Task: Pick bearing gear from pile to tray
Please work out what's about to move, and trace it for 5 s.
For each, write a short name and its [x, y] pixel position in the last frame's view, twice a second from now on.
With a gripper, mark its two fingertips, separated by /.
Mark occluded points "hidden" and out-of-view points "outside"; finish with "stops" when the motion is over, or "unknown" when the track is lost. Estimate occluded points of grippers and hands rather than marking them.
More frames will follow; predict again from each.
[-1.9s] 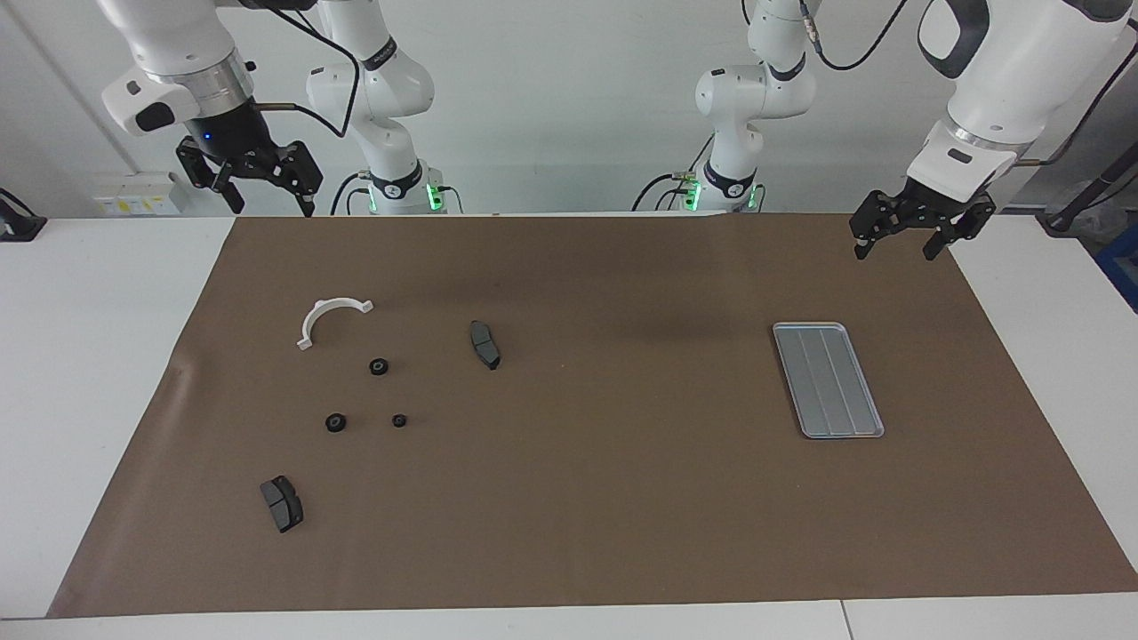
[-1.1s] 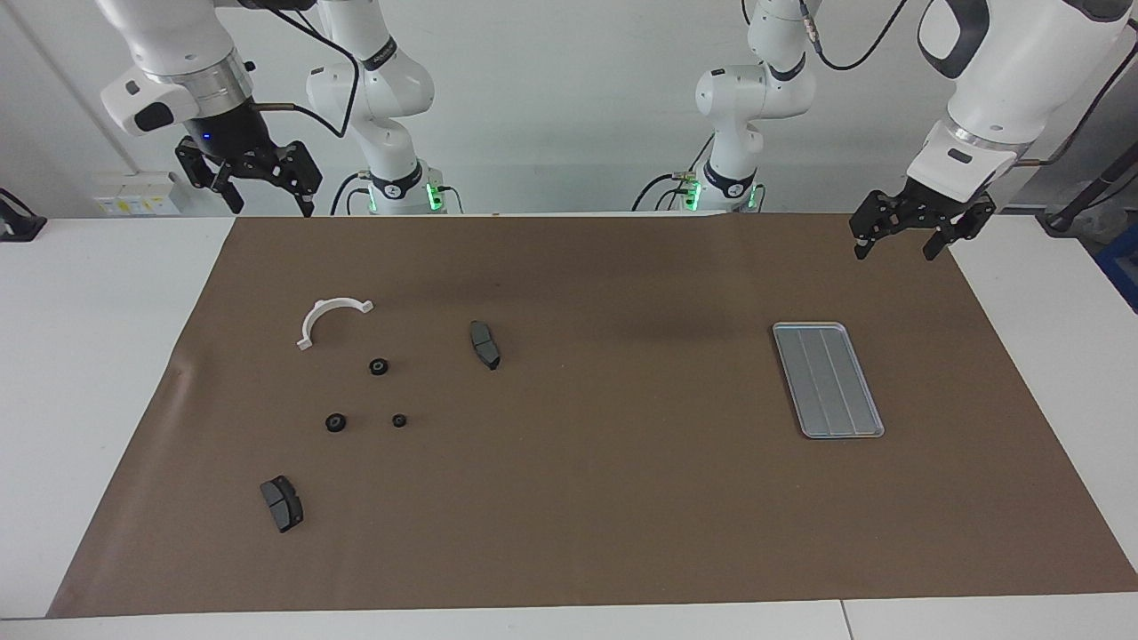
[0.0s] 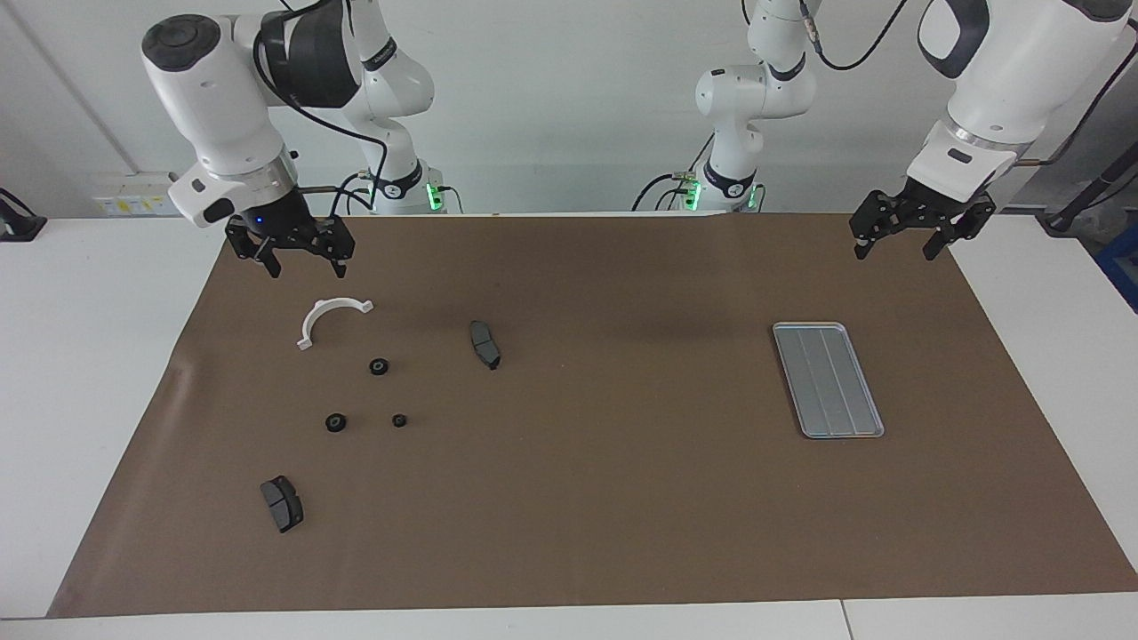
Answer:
black bearing gear: [379, 366] [379, 366] [379, 366] [379, 366] [379, 366] [379, 366] [379, 366] [379, 366] [379, 366] [379, 366] [403, 355]
robot's right gripper: [282, 276]/[342, 276] [308, 321]/[364, 317] [335, 352]/[387, 347] [346, 370]/[396, 365] [353, 369]/[401, 362] [355, 368]/[402, 362] [362, 368]/[398, 364] [361, 371]/[395, 367] [363, 371]/[393, 368] [369, 372]/[387, 370] [365, 360]/[383, 359]

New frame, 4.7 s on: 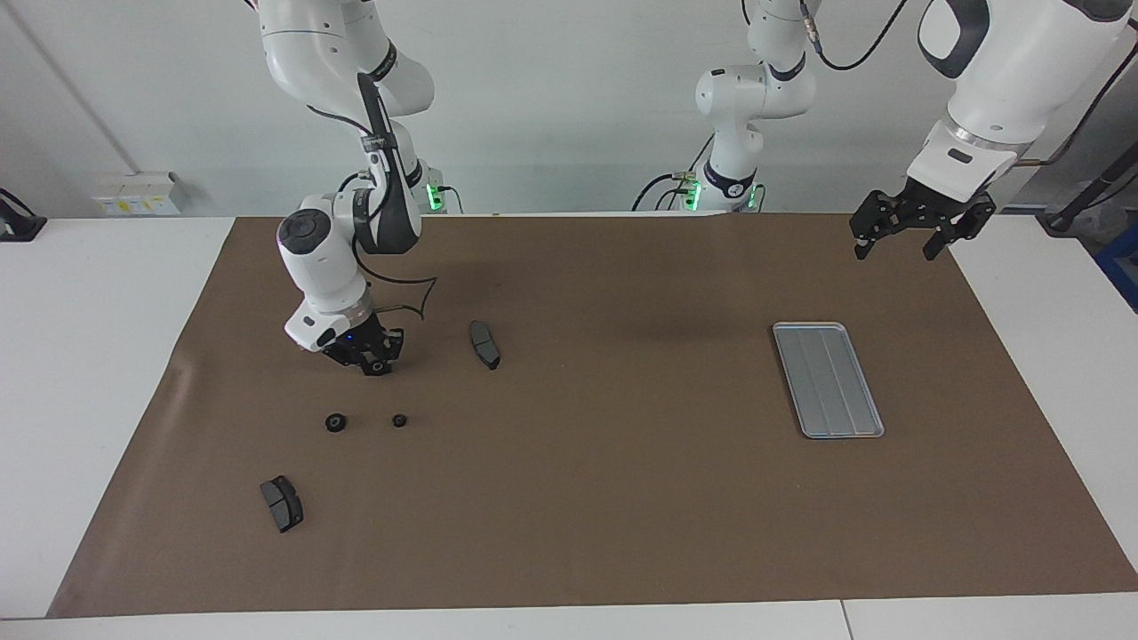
black bearing gear: [379, 366] [419, 348] [459, 331] [533, 344] [569, 354] [587, 375] stops
robot's left gripper: [865, 253]/[929, 253] [865, 253]/[929, 253] [865, 253]/[929, 253] [865, 253]/[929, 253] [865, 253]/[929, 253] [865, 253]/[929, 253] [865, 253]/[929, 253] [860, 253]/[924, 254] [810, 266]/[876, 270] [673, 274]/[732, 275] [601, 321]/[655, 324]
robot's right gripper: [369, 371]/[387, 369] [376, 348]/[396, 348] [449, 334]/[468, 335] [538, 352]/[557, 354] [580, 366]/[597, 369] [579, 377]/[596, 380] [577, 377]/[601, 381] [546, 367]/[595, 375] [448, 374]/[502, 380] [354, 400]/[411, 399] [304, 419]/[360, 414]

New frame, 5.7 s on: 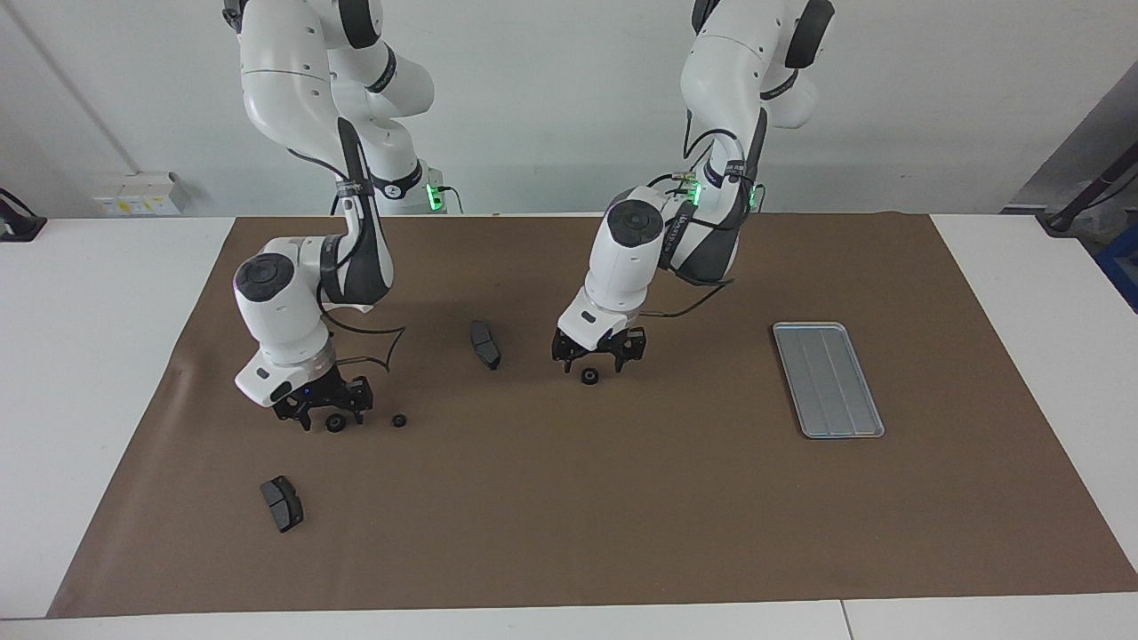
black bearing gear: [589, 375] [589, 375] [589, 375] [589, 375] [589, 375] [589, 375] [589, 375] [589, 375] [586, 377] [594, 382] [627, 394]
black bearing gear: [334, 423] [334, 423] [334, 423] [334, 423] [335, 422] [344, 412] [354, 400] [359, 400] [359, 400] [364, 398] [385, 393]
robot's left gripper: [568, 370]/[615, 370] [574, 380]/[617, 379] [574, 381]/[616, 379] [564, 374]/[605, 374] [569, 374]/[606, 374] [574, 371]/[600, 371] [578, 371]/[598, 371] [575, 374]/[595, 374] [571, 378]/[597, 378] [576, 379]/[593, 379] [612, 395]/[631, 394]
robot's right gripper: [308, 426]/[358, 420] [305, 427]/[348, 423] [309, 427]/[346, 424] [325, 427]/[345, 426] [326, 428]/[345, 426] [336, 407]/[356, 406] [344, 404]/[365, 403] [350, 403]/[370, 403] [350, 403]/[370, 402] [353, 402]/[373, 402] [366, 399]/[386, 399]

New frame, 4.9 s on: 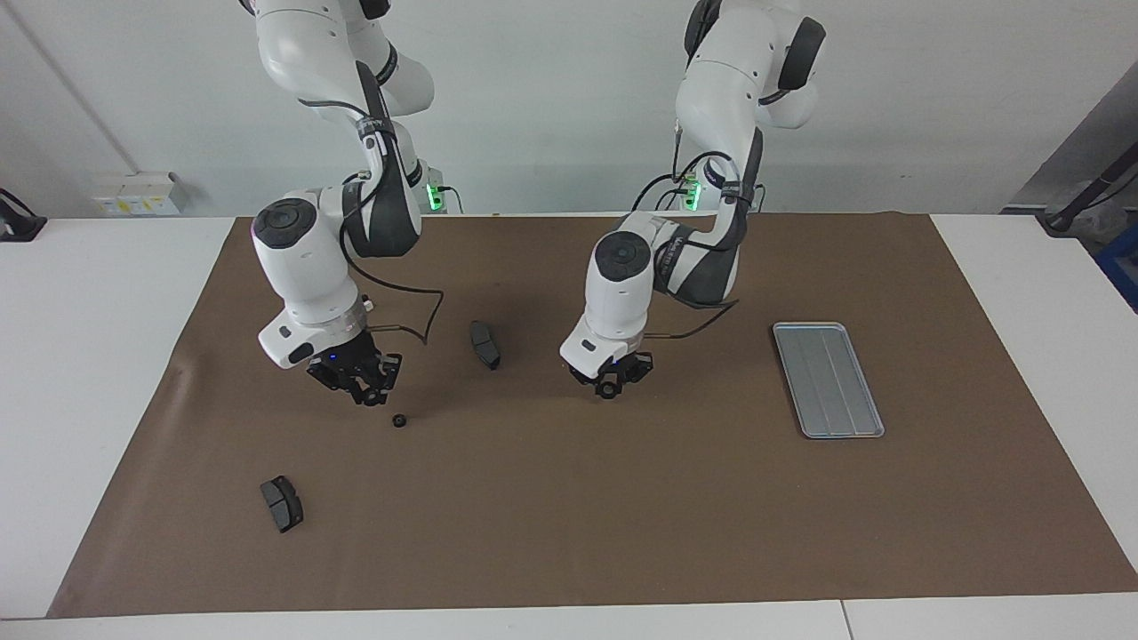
black bearing gear: [606, 389] [719, 416] [785, 419] [826, 396] [817, 390] stops
black bearing gear: [370, 396] [453, 376] [491, 364] [557, 358] [586, 364] [591, 371] stops
robot's left gripper: [597, 391]/[616, 391] [707, 416]/[728, 417] [823, 400]/[843, 405] [813, 390]/[832, 395] [809, 383]/[847, 393] [778, 389]/[818, 396] [679, 380]/[717, 384] [607, 367]/[639, 371] [584, 369]/[614, 373] [581, 372]/[610, 376] [580, 377]/[608, 381]
robot's right gripper: [361, 400]/[381, 400] [444, 380]/[463, 381] [523, 361]/[541, 362] [576, 364]/[593, 366] [581, 374]/[599, 376] [569, 369]/[612, 374] [484, 384]/[536, 389] [388, 410]/[444, 409] [362, 428]/[416, 422] [371, 426]/[421, 419] [377, 423]/[416, 418]

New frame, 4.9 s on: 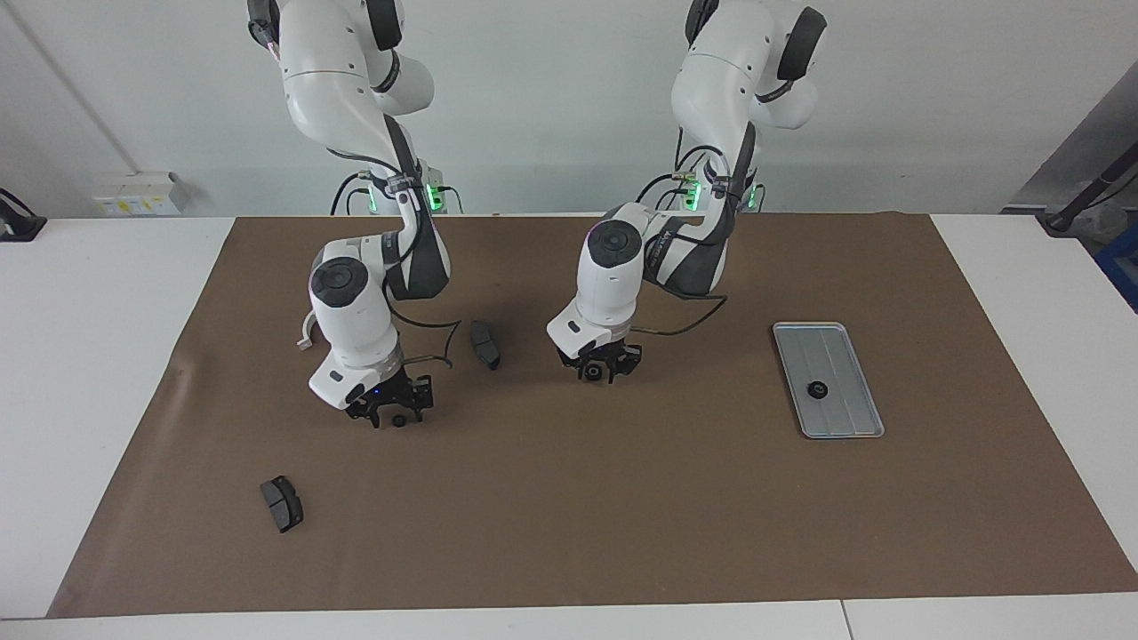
black bearing gear: [594, 372] [594, 372] [594, 372] [594, 372] [594, 372] [671, 382] [775, 389] [829, 379] [838, 369] [830, 362] [829, 361]
small black bearing gear: [398, 420] [398, 420] [398, 420] [396, 420] [395, 416] [429, 403] [487, 388] [536, 374] [576, 367] stops
robot's left gripper: [580, 377]/[609, 381] [577, 376]/[605, 380] [579, 375]/[606, 379] [580, 375]/[602, 378] [585, 375]/[602, 377] [647, 396]/[666, 397] [774, 389]/[795, 392] [835, 378]/[854, 384] [832, 366]/[850, 371] [826, 359]/[844, 365] [820, 359]/[854, 369]
robot's right gripper: [377, 424]/[417, 418] [378, 421]/[411, 417] [383, 421]/[406, 418] [389, 420]/[402, 419] [388, 415]/[401, 413] [399, 407]/[412, 406] [486, 386]/[499, 387] [553, 364]/[565, 365] [569, 368]/[581, 369] [558, 368]/[591, 371] [542, 370]/[590, 375]

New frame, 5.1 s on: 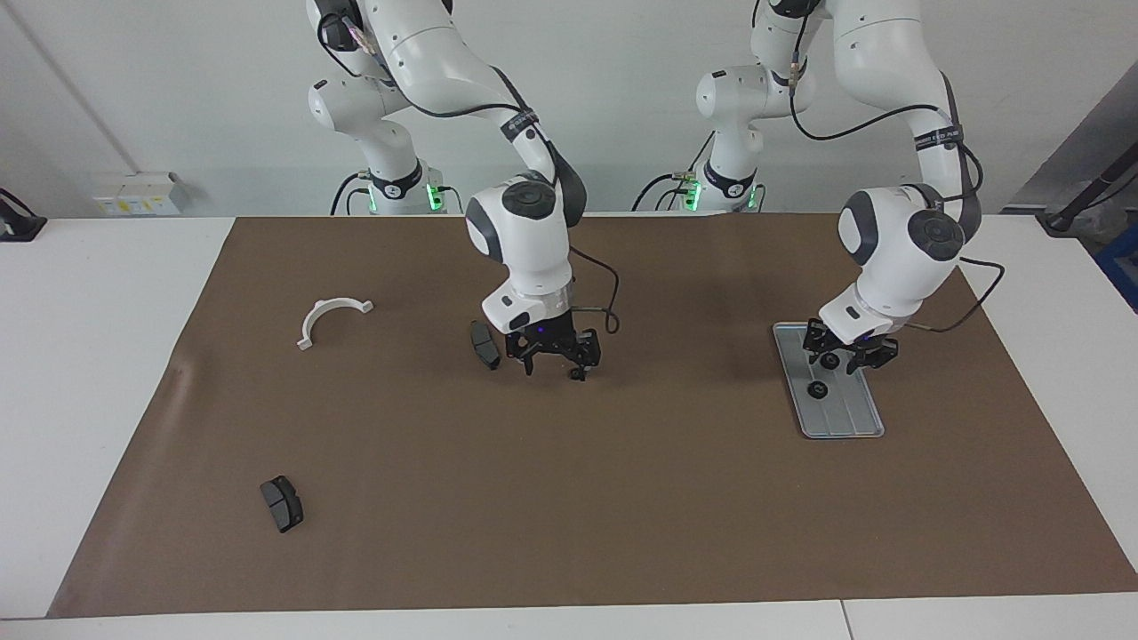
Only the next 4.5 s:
robot's left gripper: [813, 362]/[849, 371] [705, 361]/[737, 364] [620, 358]/[646, 358] [585, 375]/[609, 376] [575, 379]/[599, 380] [566, 378]/[590, 379] [563, 378]/[586, 379] [564, 378]/[584, 379] [569, 378]/[581, 379] [582, 381]/[595, 380]
robot's right gripper: [530, 373]/[580, 379] [432, 384]/[487, 390] [312, 338]/[372, 344] [247, 254]/[310, 259] [225, 226]/[287, 231] [240, 228]/[304, 233] stops

